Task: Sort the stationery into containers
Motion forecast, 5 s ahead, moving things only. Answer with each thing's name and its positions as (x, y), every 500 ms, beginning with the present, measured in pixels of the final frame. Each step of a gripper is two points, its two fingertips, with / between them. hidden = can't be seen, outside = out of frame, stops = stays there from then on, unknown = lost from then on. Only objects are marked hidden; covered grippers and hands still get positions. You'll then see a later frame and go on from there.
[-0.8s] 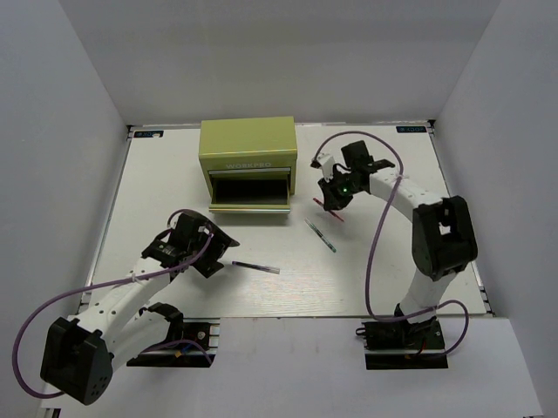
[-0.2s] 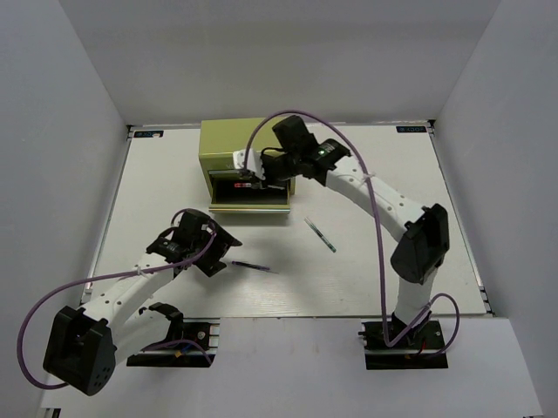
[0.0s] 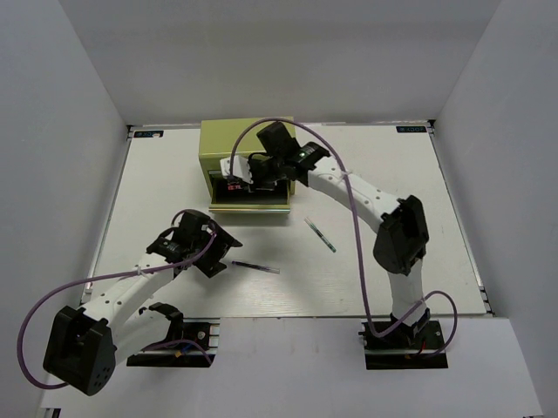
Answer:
purple pen: (255, 266) (255, 266) (255, 266) (256, 267) (257, 266) (265, 223) (259, 205) (251, 191) (248, 197) stops
green pen: (320, 235) (320, 235) (320, 235) (320, 235) (320, 235) (320, 235) (320, 235) (320, 235) (320, 235) (320, 235) (301, 205)
robot's left gripper: (226, 265)/(240, 245) (232, 273)/(247, 253) (250, 275)/(263, 259) (255, 274)/(265, 263) (259, 271)/(259, 271) (266, 224)/(266, 224) (264, 205)/(264, 205) (256, 194)/(257, 189) (255, 199)/(261, 178) (223, 238)/(239, 221) (214, 256)/(232, 241)
robot's right gripper: (246, 187)/(245, 185) (251, 190)/(251, 177) (282, 178)/(288, 163) (305, 190)/(312, 177) (313, 201)/(322, 187) (322, 222)/(332, 207) (325, 225)/(335, 210) (326, 229)/(336, 213) (321, 239)/(333, 222) (316, 236)/(323, 226) (320, 232)/(320, 232)

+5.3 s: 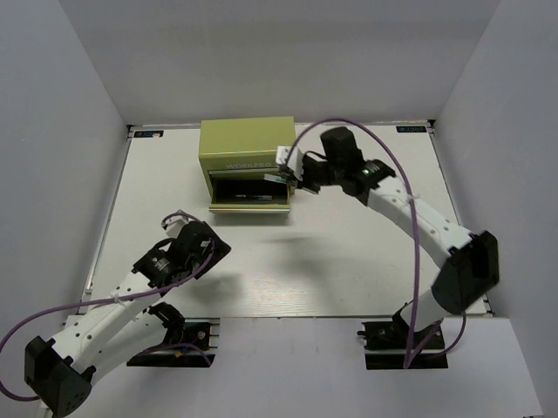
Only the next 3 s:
green pen: (287, 181) (258, 184) hidden hidden hidden hidden hidden
green toolbox drawer: (250, 196) (250, 196) (250, 196) (250, 194) (250, 187) (250, 182) (250, 182)
robot's right gripper: (287, 182)/(287, 182) (255, 185)/(256, 181) (252, 197)/(252, 197) (247, 223)/(247, 223) (249, 196)/(249, 196) (254, 185)/(254, 185) (261, 203)/(263, 191)

